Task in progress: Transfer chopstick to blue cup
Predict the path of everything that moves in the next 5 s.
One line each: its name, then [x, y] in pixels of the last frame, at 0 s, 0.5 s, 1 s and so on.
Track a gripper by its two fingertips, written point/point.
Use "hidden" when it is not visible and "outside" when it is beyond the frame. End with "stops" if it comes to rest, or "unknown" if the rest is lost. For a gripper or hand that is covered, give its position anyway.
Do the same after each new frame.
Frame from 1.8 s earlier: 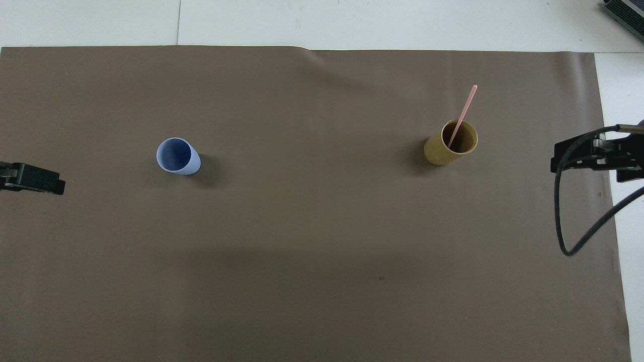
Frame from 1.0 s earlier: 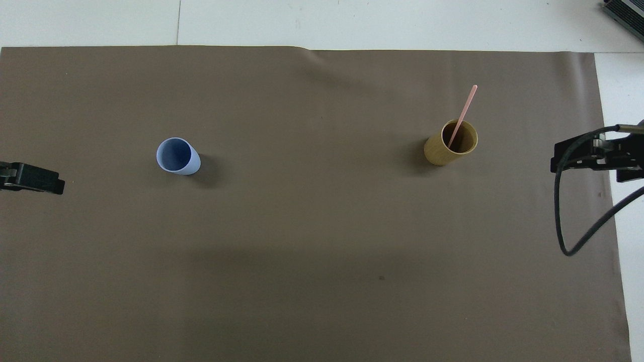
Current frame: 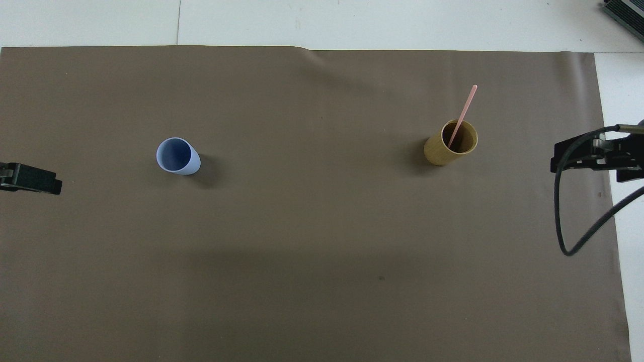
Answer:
blue cup: [178, 157] [178, 157] [178, 157] [178, 157] [178, 157] [178, 157] [178, 157] [178, 157] [177, 156] [181, 133] [243, 153]
robot's left gripper: [53, 187]/outside [40, 194]/outside [34, 199]/outside [54, 194]/outside [70, 182]/[15, 180] [89, 130]/[43, 137] [163, 143]/[124, 151] [172, 152]/[134, 160] [166, 152]/[153, 156] [158, 134]/[156, 135] [230, 145]/[228, 145]

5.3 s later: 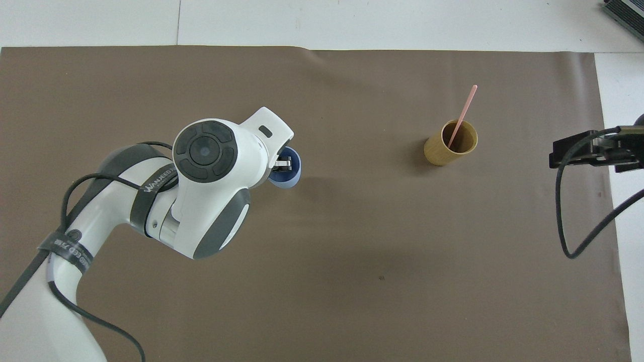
blue cup: [284, 168] [304, 172] [313, 179] stops
robot's left gripper: [266, 166]/[263, 166] [288, 169]/[286, 169] [297, 177]/[295, 177] [303, 176]/[288, 178] [264, 154]/[222, 159] [149, 156]/[98, 153] [82, 175]/[27, 170] [63, 182]/[3, 176] [48, 192]/outside [42, 194]/outside [42, 189]/outside
robot's right gripper: [616, 165]/[554, 161] [616, 165]/[554, 161] [616, 165]/[554, 161] [616, 165]/[554, 161] [616, 165]/[554, 161] [616, 165]/[554, 161] [627, 165]/[565, 159] [601, 132]/[544, 128] [531, 100]/[485, 98] [499, 90]/[459, 89] [476, 91]/[462, 91]

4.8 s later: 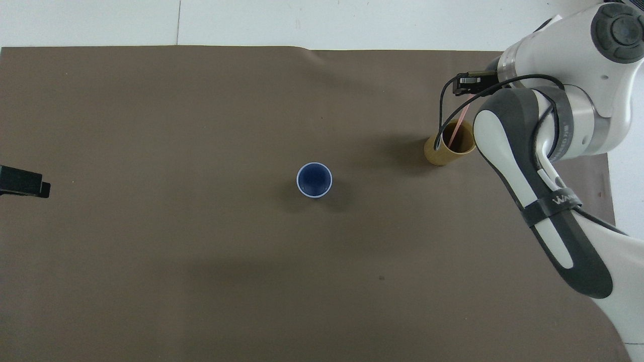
pink chopstick: [460, 122] [461, 120] [479, 116] [461, 129] [352, 142] [331, 148] [323, 160] [314, 170] [309, 164] stops
robot's right gripper: [484, 91]/[456, 90] [471, 90]/[468, 90] [499, 77]/[495, 77] [478, 88]/[474, 89] [358, 106]/[353, 106] [341, 111]/[337, 112] [328, 126]/[324, 127] [315, 140]/[311, 141] [326, 135]/[302, 140] [365, 123]/[319, 130] [484, 144]/[432, 141]

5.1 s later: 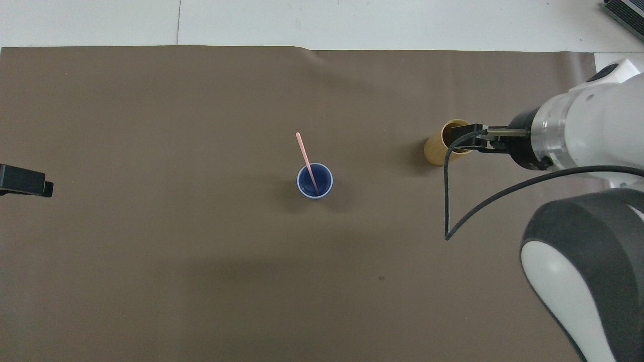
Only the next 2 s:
robot's right gripper: [509, 148]/[456, 142] [573, 165]/[516, 154] [588, 168]/[531, 158] [597, 164]/[540, 158] [589, 164]/[532, 160]

